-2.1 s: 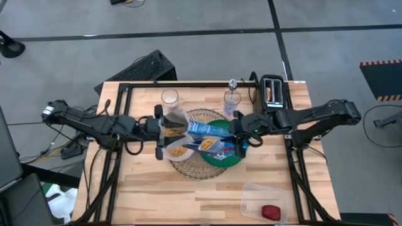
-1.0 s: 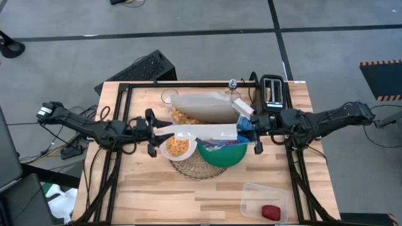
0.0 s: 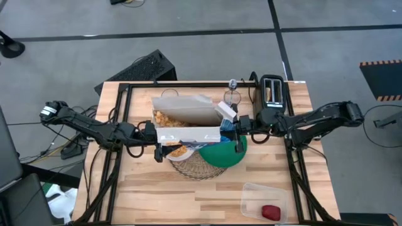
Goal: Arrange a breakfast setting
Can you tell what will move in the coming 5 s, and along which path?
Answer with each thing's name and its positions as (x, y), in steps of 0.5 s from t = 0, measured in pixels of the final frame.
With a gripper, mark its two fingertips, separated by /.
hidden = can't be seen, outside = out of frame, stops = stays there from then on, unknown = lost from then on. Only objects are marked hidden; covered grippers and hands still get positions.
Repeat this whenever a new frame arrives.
blue cereal box: (197, 126) (189, 124) (184, 123) (167, 109) (141, 85) (130, 73) (133, 84) (131, 88) (134, 90) (140, 92) (141, 92)
robot's left gripper: (182, 126)/(183, 145) (182, 121)/(185, 139) (182, 125)/(184, 134) (162, 112)/(167, 119) (138, 93)/(145, 99) (123, 84)/(132, 86) (131, 99)/(138, 100) (128, 104)/(138, 105) (133, 107)/(145, 110) (139, 111)/(149, 116) (136, 113)/(147, 118)
robot's right gripper: (213, 131)/(213, 125) (204, 133)/(203, 128) (204, 136)/(202, 125) (228, 148)/(224, 133) (235, 159)/(230, 145) (237, 164)/(231, 150) (237, 164)/(231, 150) (236, 164)/(231, 149) (234, 165)/(228, 150) stops

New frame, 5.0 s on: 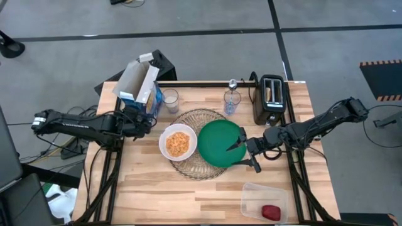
robot's left gripper: (136, 113)/(147, 118) (136, 118)/(146, 123) (137, 127)/(146, 134) (147, 143)/(152, 152) (161, 156)/(163, 169) (176, 167)/(176, 179) (188, 154)/(188, 165) (188, 156)/(187, 167) (185, 160)/(184, 170) (187, 156)/(186, 166) (187, 156)/(186, 166)
robot's right gripper: (231, 165)/(226, 151) (231, 165)/(226, 151) (231, 165)/(226, 151) (231, 165)/(226, 151) (231, 164)/(226, 150) (229, 151)/(227, 139) (246, 124)/(248, 112) (257, 109)/(264, 100) (261, 99)/(272, 95) (264, 91)/(276, 88) (266, 91)/(275, 89)

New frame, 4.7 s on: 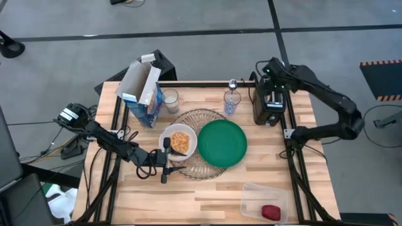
bagel half: (268, 95) (268, 95) (268, 95) (268, 95) (269, 94) (269, 93) (269, 92) (269, 90) (256, 94) (242, 107) (231, 121)
robot's right gripper: (265, 90)/(276, 88) (266, 91)/(274, 90) (265, 94)/(273, 92) (268, 94)/(272, 93) (269, 94)/(272, 93) (271, 88)/(274, 87) (272, 84)/(276, 83) (270, 85)/(274, 83) (259, 92)/(262, 90) (245, 105)/(247, 102) (231, 120)/(233, 118)

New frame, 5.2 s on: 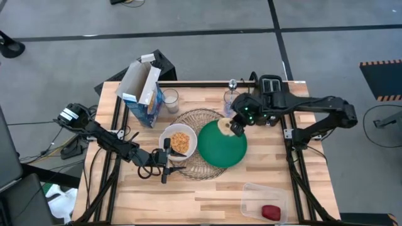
bagel half: (227, 126) (223, 136) (223, 138) (223, 141) (221, 143) stops
robot's left gripper: (187, 157)/(186, 167) (187, 157)/(186, 167) (187, 157)/(186, 167) (187, 157)/(186, 167) (187, 157)/(186, 167) (187, 157)/(186, 167) (187, 157)/(186, 167) (187, 157)/(186, 167) (185, 167)/(183, 177) (176, 182)/(173, 192) (173, 183)/(170, 194)
robot's right gripper: (229, 124)/(231, 121) (225, 133)/(227, 130) (225, 135)/(226, 133) (225, 137)/(226, 135) (222, 140)/(224, 138) (223, 139)/(226, 135) (225, 138)/(228, 132) (231, 155)/(232, 147) (230, 170)/(232, 162) (234, 197)/(237, 187) (247, 216)/(252, 207)

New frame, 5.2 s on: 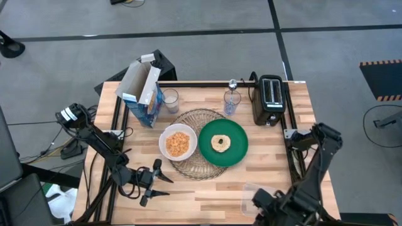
red apple: hidden (271, 212) (271, 212) (271, 212) (271, 212) (270, 212) (269, 211) (266, 209) (265, 207) (264, 207) (262, 212)
robot's right gripper: (256, 222)/(262, 214) (267, 225)/(275, 218) (265, 221)/(276, 210) (274, 221)/(283, 208) (273, 221)/(281, 207) (272, 219)/(279, 206) (269, 218)/(276, 205) (266, 217)/(273, 204) (264, 215)/(272, 199) (261, 215)/(270, 199) (260, 220)/(268, 205)

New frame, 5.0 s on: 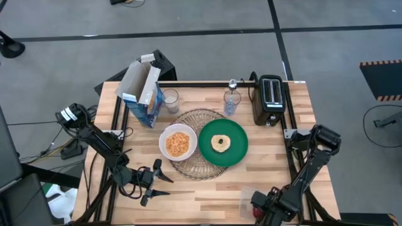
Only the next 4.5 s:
red apple: (262, 212) hidden hidden hidden (243, 204) (225, 200) (207, 196) (196, 191) stops
robot's left gripper: (174, 183)/(170, 194) (174, 183)/(171, 193) (174, 182)/(171, 193) (175, 181)/(172, 192) (180, 185)/(177, 196) (186, 182)/(183, 195) (190, 176)/(185, 197) (191, 174)/(187, 195) (196, 177)/(192, 198) (197, 180)/(195, 196)
robot's right gripper: (260, 220)/(268, 205) (260, 218)/(268, 203) (263, 216)/(270, 203) (263, 212)/(270, 199) (236, 205)/(242, 191) (209, 208)/(212, 191) (199, 204)/(202, 188) (190, 199)/(194, 183) stops

